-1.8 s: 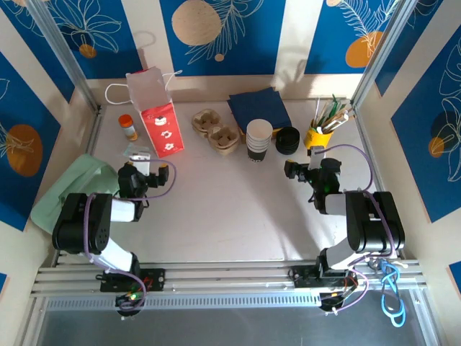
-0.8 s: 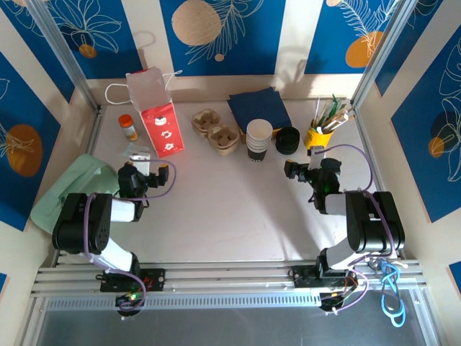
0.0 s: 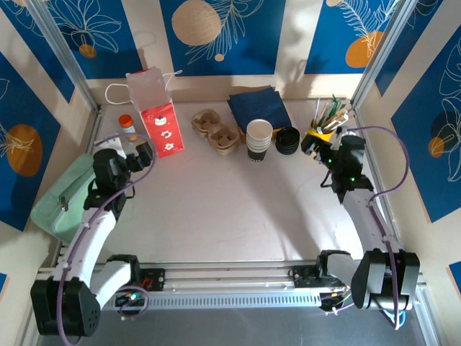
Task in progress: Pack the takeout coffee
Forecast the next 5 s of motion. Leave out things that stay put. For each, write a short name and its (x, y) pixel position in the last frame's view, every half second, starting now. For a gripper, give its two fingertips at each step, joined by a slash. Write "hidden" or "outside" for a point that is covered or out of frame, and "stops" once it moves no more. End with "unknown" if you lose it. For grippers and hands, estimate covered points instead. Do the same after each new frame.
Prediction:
green paper cup: (259, 135) (259, 135) (259, 135) (259, 135) (259, 135) (258, 135) (257, 134) (258, 125) (253, 136) (239, 178) (232, 193)
robot's left gripper: (117, 152)/(143, 144) (141, 166)/(160, 156) (149, 167)/(166, 159) (151, 167)/(168, 160) (151, 167)/(168, 160) (151, 167)/(168, 160) (151, 168)/(168, 160) (150, 169)/(168, 160) (148, 169)/(166, 160) stops
robot's right gripper: (309, 140)/(331, 149) (278, 129)/(298, 140) (271, 127)/(286, 133) (267, 129)/(275, 131) (267, 130)/(277, 133) (269, 132)/(275, 133) (271, 131)/(272, 131) (274, 119)/(274, 119) (273, 126)/(273, 126) (253, 176)/(254, 176) (247, 186)/(247, 186)

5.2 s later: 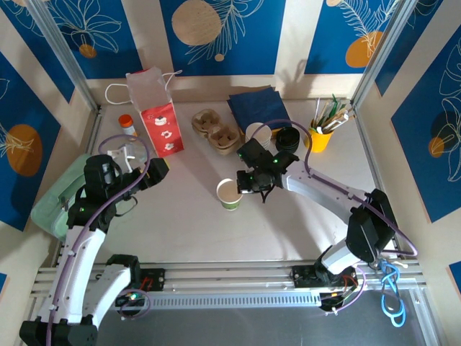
robot's right gripper: (244, 187)/(244, 187) (244, 190)/(246, 190) (248, 185)/(257, 185) (281, 158)/(295, 160) (289, 143)/(302, 146) (290, 136)/(303, 140) (293, 135)/(304, 138) (296, 136)/(305, 140) (295, 138)/(301, 140) (296, 138)/(299, 139) (296, 134)/(299, 135)

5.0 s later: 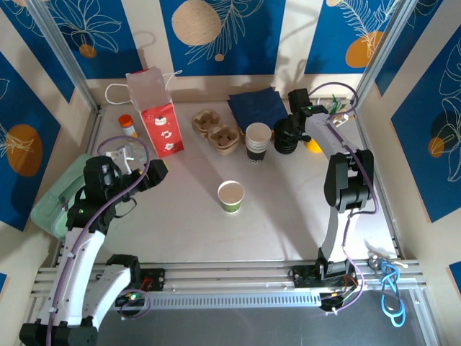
black plastic lid: (285, 129) (287, 130) (269, 131) (241, 161) (228, 171) (225, 172) (224, 171) (216, 169) (209, 168) (202, 167) (201, 168)
robot's left gripper: (147, 173)/(166, 165) (146, 173)/(165, 165) (168, 165)/(182, 159) (206, 166)/(215, 162) (215, 173)/(224, 169) (220, 171)/(223, 169) (220, 171)/(222, 169) (205, 167)/(207, 164) (195, 172)/(197, 169) stops
robot's right gripper: (296, 133)/(299, 135) (298, 136)/(301, 137) (283, 134)/(286, 134) (250, 164)/(253, 164) (239, 169)/(242, 169) (237, 170)/(240, 169) (235, 166)/(247, 163) (235, 178)/(246, 164) (213, 194)/(215, 177) (208, 183)/(209, 172) (208, 182)/(209, 171)

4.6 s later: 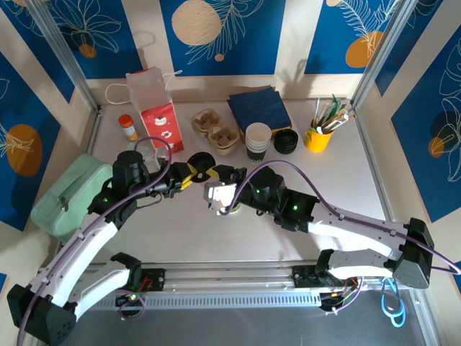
black plastic lid: (201, 167) (200, 168) (200, 169) (200, 171) (200, 172) (201, 174) (206, 172) (217, 166) (229, 160) (238, 170) (238, 186)
robot's left gripper: (195, 174)/(196, 171) (194, 176)/(195, 174) (194, 176)/(195, 174) (194, 177)/(195, 175) (193, 178)/(194, 176) (193, 180)/(194, 177) (192, 181)/(195, 175) (171, 172)/(182, 160) (163, 176)/(179, 165) (173, 177)/(188, 168) (175, 176)/(190, 168)
robot's right gripper: (208, 183)/(209, 172) (209, 182)/(210, 172) (217, 177)/(216, 167) (213, 177)/(212, 168) (213, 176)/(211, 171) (213, 177)/(211, 173) (215, 180)/(214, 179) (222, 187)/(222, 186) (234, 168)/(234, 167) (250, 174)/(250, 174) (249, 184)/(249, 184)

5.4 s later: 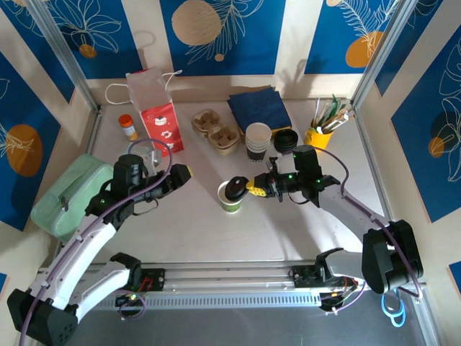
robot's left gripper: (177, 181)/(190, 172) (177, 181)/(191, 172) (177, 182)/(191, 173) (177, 182)/(191, 173) (176, 181)/(190, 172) (177, 182)/(191, 172) (176, 182)/(190, 172) (175, 181)/(189, 172) (175, 181)/(189, 172) (175, 181)/(189, 172) (188, 189)/(204, 182)
robot's right gripper: (248, 187)/(248, 187) (247, 190)/(247, 190) (245, 192)/(247, 195) (244, 194)/(247, 197) (244, 194)/(247, 198) (249, 190)/(253, 194) (245, 190)/(250, 193) (243, 194)/(249, 197) (239, 193)/(245, 196) (236, 191)/(243, 193) (245, 182)/(254, 186)

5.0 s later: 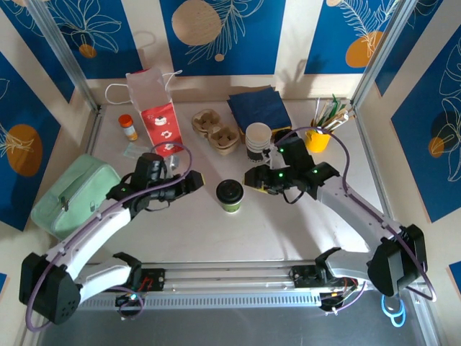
robot's left gripper: (188, 189)/(203, 182) (211, 193)/(221, 190) (216, 193)/(226, 189) (213, 190)/(226, 186) (208, 190)/(222, 188) (211, 190)/(222, 188) (213, 191)/(224, 189) (215, 191)/(224, 190) (214, 192)/(223, 190) stops
robot's right gripper: (244, 182)/(254, 186) (250, 182)/(258, 186) (249, 182)/(257, 186) (247, 184)/(255, 188) (239, 192)/(249, 196) (238, 188)/(248, 192) (238, 187)/(248, 191) (239, 189)/(249, 192) (238, 188)/(247, 192) (238, 187)/(248, 190) (237, 184)/(248, 187)

